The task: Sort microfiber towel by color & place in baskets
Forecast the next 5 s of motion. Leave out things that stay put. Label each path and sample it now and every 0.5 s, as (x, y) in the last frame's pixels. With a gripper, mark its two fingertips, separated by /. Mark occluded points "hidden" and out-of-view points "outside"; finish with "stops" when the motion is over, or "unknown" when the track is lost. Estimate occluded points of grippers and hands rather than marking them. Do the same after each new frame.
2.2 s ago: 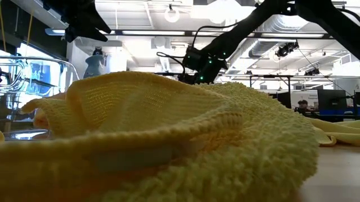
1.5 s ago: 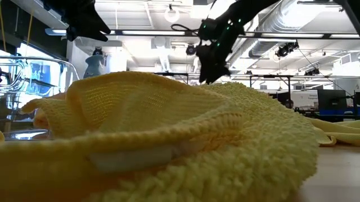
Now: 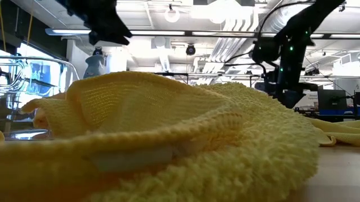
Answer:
orange microfiber towel: hidden hidden hidden hidden (238, 46) (237, 46) (220, 45) (163, 45) (106, 45) (48, 55) (24, 84)
robot's left gripper: (129, 43)/(131, 37) (148, 47)/(152, 42) (168, 39)/(172, 33) (211, 23)/(217, 18) (226, 29)/(233, 23) (233, 29)/(233, 28) (215, 28)/(215, 28) (146, 9)/(146, 9) (109, 18)/(109, 18) (70, 51)/(70, 51) (42, 72)/(42, 72)
robot's right gripper: (276, 114)/(285, 113) (286, 135)/(291, 134) (277, 98)/(278, 98) (249, 50)/(249, 50) (238, 34)/(238, 34) (238, 33)/(238, 33) (250, 49)/(250, 52) (271, 71)/(275, 73) (272, 71)/(276, 74) (262, 59)/(265, 65) (261, 60)/(264, 65)

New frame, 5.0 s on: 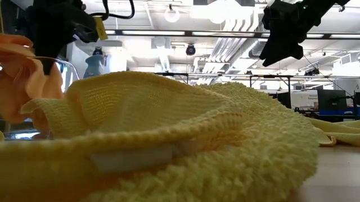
orange microfiber towel: (24, 84) (25, 89) (25, 91) stops
yellow microfiber towel: (334, 132) (334, 132) (334, 132) (334, 132) (334, 132) (334, 132) (334, 133) (332, 133) (263, 94) (209, 68) (193, 82)
robot's left gripper: (42, 72)/(42, 72) (48, 75)/(52, 75) (71, 77)/(74, 76) (93, 61)/(94, 60) (120, 53)/(120, 50) (123, 54)/(124, 50) stops
robot's right gripper: (261, 60)/(264, 65) (261, 59)/(264, 65) (266, 64)/(271, 70) (286, 71)/(294, 77) (315, 89)/(326, 93) (337, 108)/(348, 109) (324, 114)/(334, 113) (321, 146)/(327, 144) (257, 88)/(257, 88) (211, 42)/(211, 42) (209, 89)/(209, 89)

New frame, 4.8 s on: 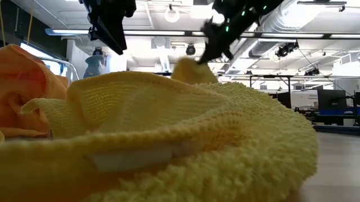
robot's left gripper: (122, 54)/(125, 50) (120, 45)/(121, 42) (108, 38)/(109, 34) (95, 34)/(95, 31) (92, 34)/(92, 31) (93, 34)/(93, 30) (93, 34)/(93, 31) (98, 48)/(100, 45) (112, 49)/(117, 46) (64, 35)/(75, 33) outside
robot's right gripper: (200, 64)/(200, 64) (208, 95)/(208, 95) (212, 101)/(212, 101) (211, 89)/(217, 90) (192, 85)/(198, 87) (192, 119)/(199, 120) (191, 89)/(197, 91) (205, 78)/(208, 81) (242, 73)/(244, 77) (256, 77)/(258, 82) (256, 77)/(257, 81)

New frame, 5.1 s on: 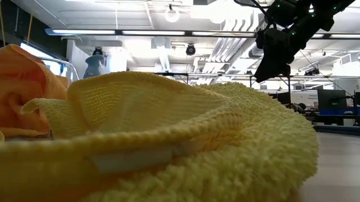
yellow microfiber towel: (129, 107) (129, 107) (129, 107) (129, 107) (142, 88) (154, 69) (172, 53) (197, 50) (181, 51) (191, 51) (193, 49)
fluffy yellow towel with tag: (180, 153) (180, 153) (180, 153) (180, 153) (174, 150) (168, 147) (163, 145) stops
robot's right gripper: (256, 77)/(257, 81) (255, 77)/(258, 82) (254, 77)/(257, 82) (254, 77)/(258, 82) (254, 78)/(258, 82) (242, 62)/(244, 69) (229, 13)/(224, 24) (205, 21)/(202, 28) (200, 20)/(198, 21) (200, 25)/(200, 25) (202, 42)/(202, 42)

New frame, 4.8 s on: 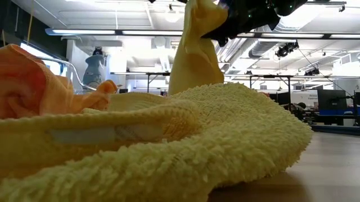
yellow microfiber towel: (197, 52) (188, 45) (184, 72) (179, 89) (182, 90) (180, 87) (173, 97) (174, 97) (177, 96) (185, 78) (179, 76)
robot's left gripper: (188, 2)/outside (155, 6)/outside (127, 17)/(131, 10) (104, 22)/(108, 16) (102, 18)/(104, 12) (102, 18)/(105, 12) (102, 19)/(106, 12) (105, 24)/(109, 17) stops
robot's right gripper: (201, 36)/(201, 36) (196, 21)/(196, 21) (190, 58)/(190, 58) (192, 92)/(192, 92) (196, 87)/(196, 87) (189, 68)/(195, 71) (190, 69)/(195, 74) (179, 83)/(182, 84) (184, 101)/(185, 101) (193, 59)/(193, 59) (182, 57)/(182, 57)

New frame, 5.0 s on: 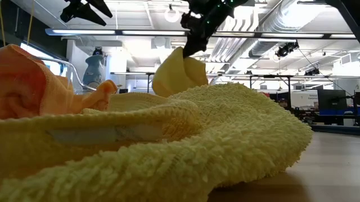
yellow microfiber towel: (179, 76) (175, 73) (181, 79) (174, 74) (179, 92) hidden hidden hidden hidden hidden hidden
robot's left gripper: (107, 24)/(112, 18) (107, 24)/(112, 18) (106, 25)/(112, 18) (106, 25)/(111, 18) (106, 25)/(111, 19) (106, 25)/(111, 19) (106, 25)/(111, 19) (106, 25)/(110, 20) (105, 26)/(110, 21) (115, 38)/(121, 35) (98, 29)/(109, 27)
robot's right gripper: (182, 57)/(182, 57) (173, 50)/(173, 50) (184, 61)/(184, 61) (178, 53)/(178, 53) (184, 79)/(184, 79) (180, 115)/(180, 115) (178, 109)/(184, 110) (184, 79)/(190, 82) (207, 69)/(212, 73) (247, 70)/(253, 74) (257, 87)/(262, 89)

